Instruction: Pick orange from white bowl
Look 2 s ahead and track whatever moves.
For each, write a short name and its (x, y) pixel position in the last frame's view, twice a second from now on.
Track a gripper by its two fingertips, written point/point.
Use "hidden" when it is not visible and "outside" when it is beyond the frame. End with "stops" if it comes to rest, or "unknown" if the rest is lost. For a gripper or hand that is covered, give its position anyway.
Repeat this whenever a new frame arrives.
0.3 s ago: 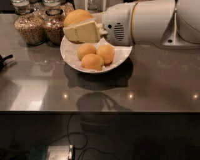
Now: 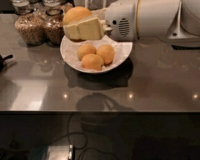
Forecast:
orange: (79, 24) (87, 7) (92, 1) (90, 5) (85, 14)
robot gripper: (65, 32)/(78, 17) (78, 10)/(85, 4) (86, 4)/(91, 0) (83, 8)/(88, 2) (76, 19)/(82, 9)

